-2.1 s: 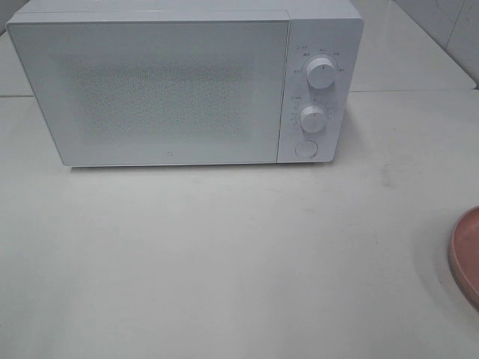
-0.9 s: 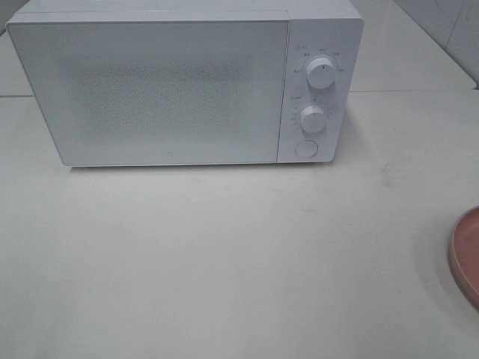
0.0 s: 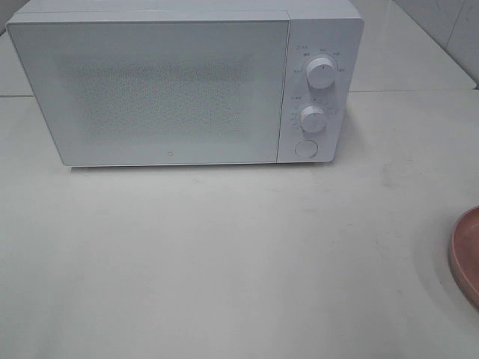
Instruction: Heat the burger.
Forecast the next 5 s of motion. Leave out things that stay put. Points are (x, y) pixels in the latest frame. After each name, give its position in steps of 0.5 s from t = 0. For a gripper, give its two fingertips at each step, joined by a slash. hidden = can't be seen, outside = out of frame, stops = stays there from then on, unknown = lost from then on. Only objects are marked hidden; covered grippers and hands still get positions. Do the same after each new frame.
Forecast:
black robot gripper: outside (457, 81)/(460, 69) (419, 88)/(423, 77) (388, 102)/(393, 91) (349, 126)/(355, 118) (319, 137)/(326, 132) (308, 159)/(314, 156) (317, 157)/(321, 153) (329, 163)/(332, 158) (339, 170)/(340, 164) (335, 175)/(336, 170)

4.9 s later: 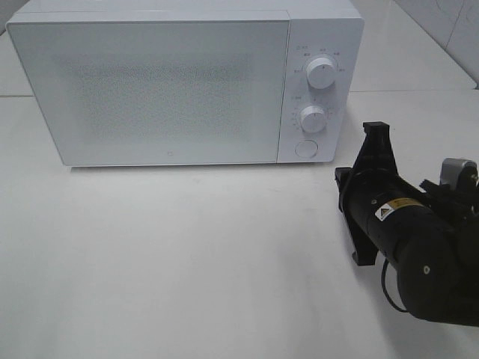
white microwave door: (159, 93) (159, 93) (159, 93) (159, 93) (159, 93) (156, 104) (153, 114) (119, 149) (97, 165) stops
black robot gripper: (340, 176)/(341, 171) (317, 172)/(318, 167) (309, 158)/(310, 153) (305, 153)/(306, 148) (307, 152)/(308, 147) (305, 151)/(306, 146) (303, 150)/(304, 145) (303, 150)/(304, 145) (305, 149)/(305, 144) (307, 149)/(308, 144) (303, 167)/(303, 161)

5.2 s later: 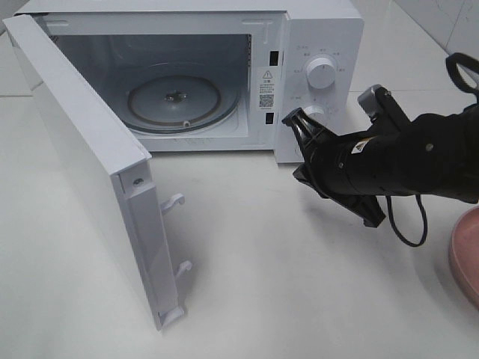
black robot gripper: (302, 174)/(302, 168) (297, 209)/(301, 205) (353, 253)/(361, 248) (409, 261)/(433, 252) (431, 247)/(476, 233) (428, 256)/(478, 241) (427, 273)/(478, 257) (430, 290)/(478, 273) (438, 295)/(477, 278) (451, 290)/(473, 280) (461, 287)/(471, 281)

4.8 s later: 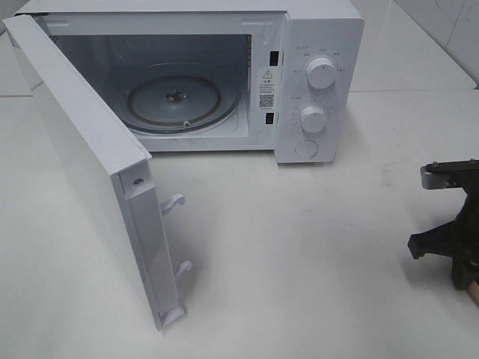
pink plate: (478, 258) hidden hidden hidden hidden (478, 221) (478, 213) (478, 212) (460, 211) (430, 200) (376, 199)
burger: hidden hidden hidden hidden hidden hidden hidden (478, 183) (467, 178) (431, 167) (365, 162)
black robot gripper: (459, 288)/(470, 281) (465, 287)/(473, 280) (471, 285)/(477, 279) (478, 274)/(478, 268) (478, 262)/(478, 255) (478, 261)/(478, 253) (478, 263)/(478, 254) (476, 269)/(478, 260) (457, 273)/(460, 263) (442, 265)/(444, 254) (403, 263)/(406, 252)

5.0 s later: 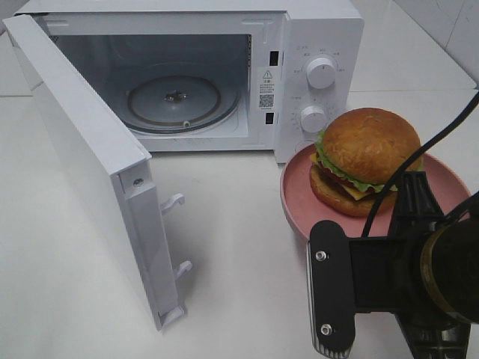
pink plate: (376, 199) (341, 198) (308, 208) (296, 202) (290, 192) (287, 188) (284, 183) (265, 163) (243, 146) (215, 145) (197, 138)
burger: (365, 162) (325, 156) (285, 164) (274, 160) (270, 153) (266, 151) (263, 149) (246, 128) (228, 111) (200, 111) (186, 104)
black robot gripper: (403, 263)/(406, 252) (382, 256)/(384, 246) (360, 261)/(363, 251) (353, 247)/(356, 237) (350, 230)/(353, 220) (351, 222)/(354, 212) (352, 214)/(356, 204) (328, 190)/(331, 181) (301, 171)/(304, 162) (265, 167)/(268, 159) (241, 160)/(244, 152)

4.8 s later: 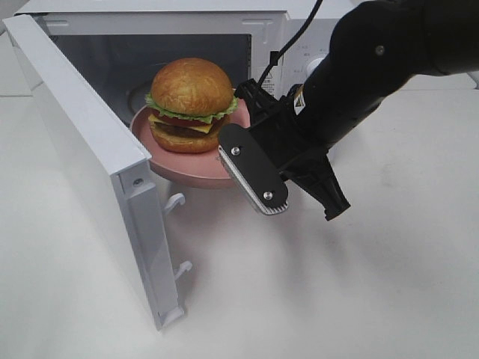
pink plate: (202, 140) (190, 136) (180, 126) (170, 117) (159, 107) (152, 96) (157, 98) (164, 100) stops
burger: (191, 105) (178, 103) (170, 94) (162, 86) (153, 77) (149, 68) (154, 70) (159, 72) stops
black robot gripper: (249, 162)/(251, 154) (229, 156)/(232, 148) (218, 146)/(221, 138) (207, 136)/(210, 129) (196, 126)/(198, 119) (186, 116)/(188, 109) (187, 118)/(189, 112) (190, 123)/(192, 113) (193, 129)/(193, 110) (196, 134)/(194, 107) (204, 143)/(204, 107)

